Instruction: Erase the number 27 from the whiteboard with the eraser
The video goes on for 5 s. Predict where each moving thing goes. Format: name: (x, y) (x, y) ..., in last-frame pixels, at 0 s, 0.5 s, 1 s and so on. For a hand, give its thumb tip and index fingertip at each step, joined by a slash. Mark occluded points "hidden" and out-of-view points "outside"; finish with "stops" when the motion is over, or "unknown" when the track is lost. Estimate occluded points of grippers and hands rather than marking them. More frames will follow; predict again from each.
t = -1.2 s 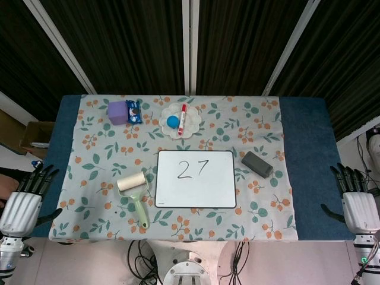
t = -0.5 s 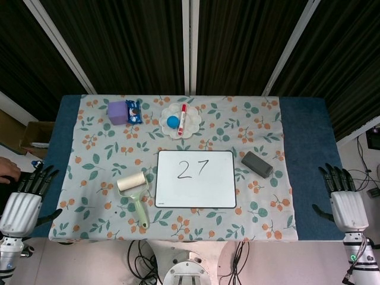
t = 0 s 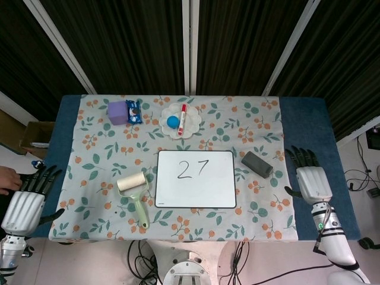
dark gray eraser: (257, 164) (257, 164) (257, 164) (257, 164) (257, 164) (255, 162) (245, 165) (226, 178) (211, 182) (198, 174) (182, 164)
left robot hand: (64, 210)/(62, 170) (62, 210)/(60, 171) (63, 211)/(62, 172) (62, 212)/(61, 173) (63, 212)/(61, 173) (63, 212)/(62, 173) (63, 212)/(62, 173) (62, 212)/(61, 173) (57, 212)/(55, 173) (52, 213)/(49, 173) (51, 213)/(49, 174)
right robot hand: (285, 187)/(286, 149) (262, 178)/(263, 144) (257, 174)/(260, 143) (255, 173)/(258, 147) (255, 172)/(257, 151) (254, 170)/(255, 152) (245, 173)/(242, 155) (229, 186)/(220, 169) (215, 189)/(204, 174) (201, 180)/(191, 165) (184, 171)/(174, 155)

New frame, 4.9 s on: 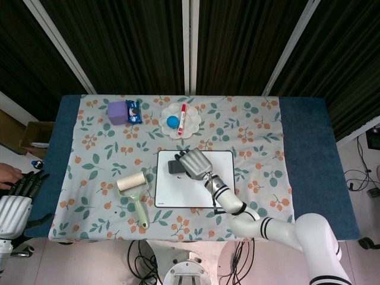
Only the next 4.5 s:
dark gray eraser: (184, 166) (179, 168) (179, 178) (190, 182) (207, 154) (200, 162) (188, 192) (236, 171) (268, 167) (273, 168)
left robot hand: (52, 214)/(49, 174) (53, 213)/(51, 173) (58, 213)/(56, 173) (59, 212)/(58, 173) (56, 211)/(54, 172) (58, 212)/(56, 172) (58, 212)/(56, 172) (61, 212)/(60, 173) (65, 212)/(65, 173) (65, 212)/(65, 173)
right robot hand: (186, 173)/(176, 157) (183, 175)/(171, 159) (183, 184)/(170, 170) (194, 189)/(180, 174) (210, 162)/(198, 146) (203, 169)/(192, 154) (194, 198)/(178, 184) (240, 179)/(230, 162) (270, 175)/(262, 156) (277, 179)/(264, 145)

